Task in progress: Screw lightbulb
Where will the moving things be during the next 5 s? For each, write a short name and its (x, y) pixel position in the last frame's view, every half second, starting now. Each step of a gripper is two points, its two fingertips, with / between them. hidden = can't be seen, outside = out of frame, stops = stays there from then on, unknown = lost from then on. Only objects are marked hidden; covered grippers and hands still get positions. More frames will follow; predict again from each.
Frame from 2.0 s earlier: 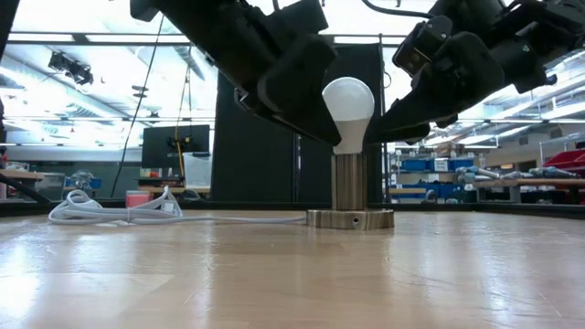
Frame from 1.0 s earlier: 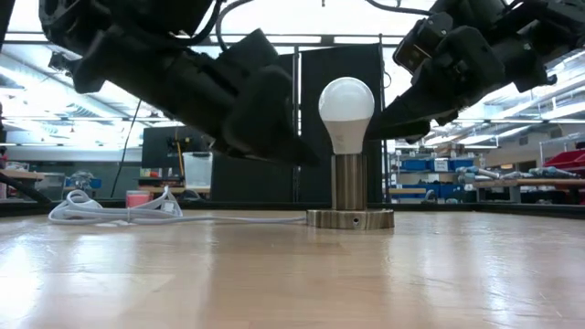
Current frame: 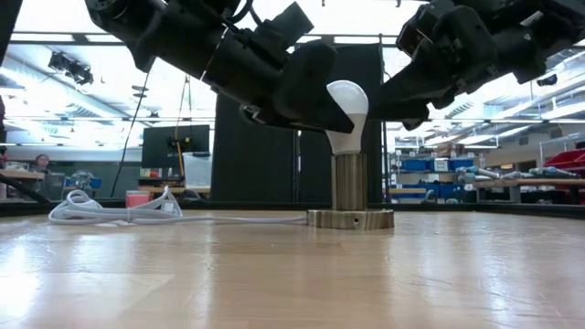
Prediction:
white lightbulb: (343, 115) (345, 116) (351, 112) (356, 115) (362, 113) stops
robot's left gripper: (330, 125)/(354, 123) (339, 130)/(360, 126) (352, 131)/(369, 126) (358, 136)/(370, 129) (364, 137)/(367, 130) (361, 139)/(359, 131) (359, 144)/(360, 136) (349, 159)/(352, 151) (328, 149)/(331, 142) (319, 160)/(321, 154) (311, 166)/(314, 160)
robot's right gripper: (372, 100)/(363, 116) (373, 110)/(366, 124) (381, 115)/(373, 131) (414, 103)/(391, 124) (452, 62)/(416, 93) (471, 23)/(430, 62) (447, 41)/(415, 72) (447, 41)/(415, 73) (447, 42)/(415, 73) (442, 46)/(412, 76) (430, 79)/(408, 100)

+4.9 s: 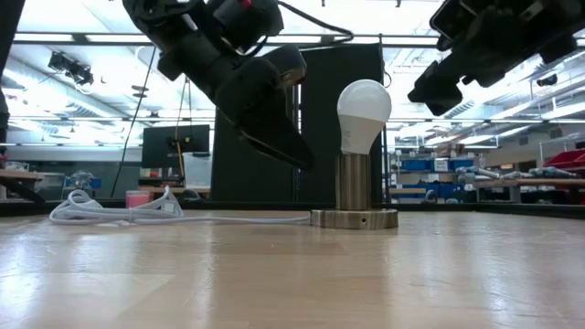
robot's left gripper: (313, 166)/(316, 157) (314, 158)/(324, 152) (314, 157)/(326, 150) (313, 159)/(327, 150) (312, 159)/(326, 150) (312, 158)/(326, 151) (319, 168)/(335, 166) (323, 174)/(342, 174) (326, 171)/(345, 171) (330, 177)/(349, 178) (330, 206)/(349, 208)
robot's right gripper: (436, 74)/(411, 97) (429, 79)/(407, 100) (429, 79)/(408, 100) (428, 80)/(408, 102) (424, 81)/(407, 103) (424, 83)/(407, 104) (422, 91)/(407, 110) (423, 118)/(407, 133) (408, 141)/(397, 151) (401, 131)/(391, 142) (401, 129)/(390, 140)

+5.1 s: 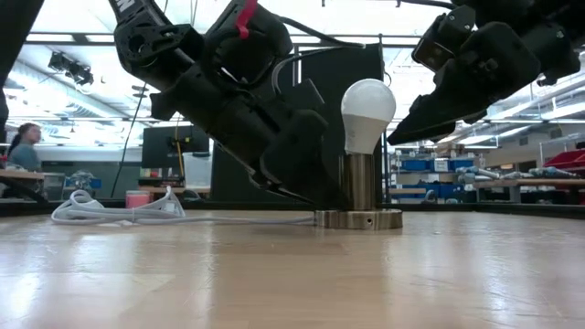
robot's left gripper: (330, 207)/(349, 209) (329, 208)/(348, 210) (331, 208)/(349, 209) (332, 206)/(351, 207) (335, 202)/(355, 201) (334, 202)/(355, 201) (335, 201)/(356, 199) stops
robot's right gripper: (402, 129)/(391, 140) (405, 126)/(392, 138) (387, 136)/(380, 140) (412, 147)/(393, 145) (398, 128)/(375, 126) (380, 131)/(354, 123) (369, 136)/(342, 128) (361, 125)/(340, 125) (363, 129)/(342, 131) (364, 131)/(345, 137) (358, 129)/(349, 138)

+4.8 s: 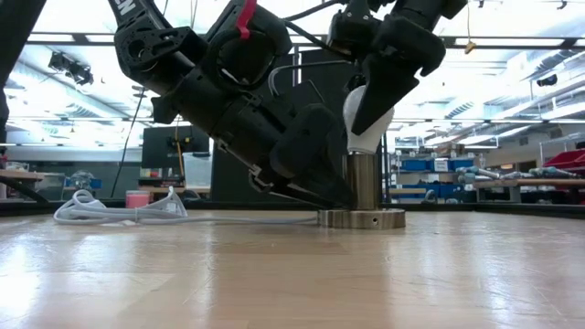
white lightbulb: (367, 118) (376, 120) (377, 119) (376, 119) (376, 119) (375, 119) (374, 120) (374, 120) (377, 119) (380, 117) (382, 117)
robot's right gripper: (360, 130)/(347, 138) (344, 121)/(337, 131) (340, 93)/(329, 113) (389, 50)/(370, 69) (416, 102)/(389, 111) (385, 123)/(361, 125) (387, 70)/(364, 86) (438, 117)/(412, 124) (426, 135)/(398, 145) (401, 143)/(371, 155) (387, 127)/(352, 137)

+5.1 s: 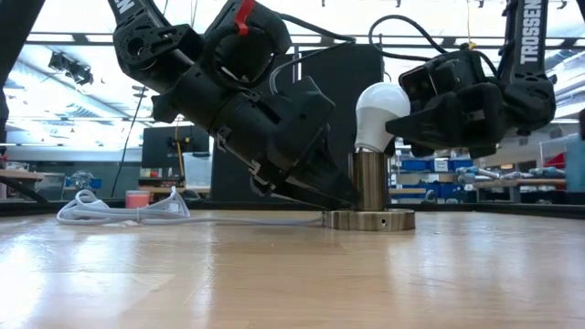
white lightbulb: (382, 117) (381, 117) (378, 113) (373, 115) (354, 117) (354, 117) (345, 118) (347, 118) (353, 118) stops
robot's left gripper: (339, 204)/(361, 197) (339, 204)/(361, 197) (339, 204)/(361, 197) (339, 204)/(361, 196) (339, 204)/(361, 196) (334, 203)/(358, 195) (334, 196)/(359, 189) (349, 189)/(368, 189) (352, 207)/(371, 207) stops
robot's right gripper: (386, 127)/(351, 136) (377, 119)/(343, 128) (368, 126)/(343, 132) (366, 129)/(344, 136) (356, 144)/(335, 152) (351, 152)/(337, 158) (339, 158)/(332, 163) (339, 159)/(332, 163) (345, 157)/(338, 162) (342, 158)/(340, 164) (336, 154)/(342, 159)

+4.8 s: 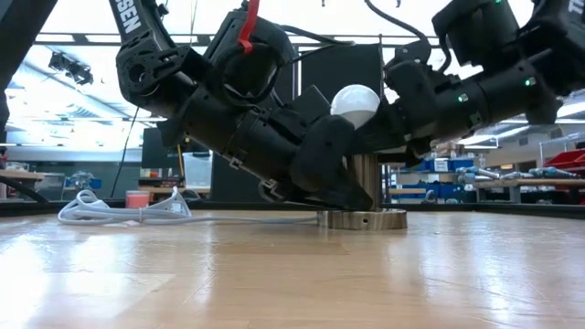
white lightbulb: (356, 120) (357, 116) (370, 115) (376, 116) (369, 117) (363, 117) (362, 116) (361, 115) (361, 115) (361, 115) (369, 115)
robot's left gripper: (348, 209)/(368, 208) (348, 209)/(368, 208) (348, 209)/(368, 207) (351, 205)/(371, 203) (353, 205)/(372, 202) (353, 204)/(373, 202) (353, 204)/(373, 201) (354, 204)/(374, 201) (354, 204)/(374, 201) (354, 204)/(374, 201) (356, 199)/(375, 198)
robot's right gripper: (340, 159)/(345, 165) (335, 157)/(337, 161) (381, 131)/(365, 143) (379, 127)/(361, 137) (373, 134)/(357, 141) (353, 131)/(342, 137) (351, 122)/(340, 130) (360, 126)/(342, 135) (383, 149)/(361, 153) (412, 150)/(391, 160) (406, 135)/(391, 148)

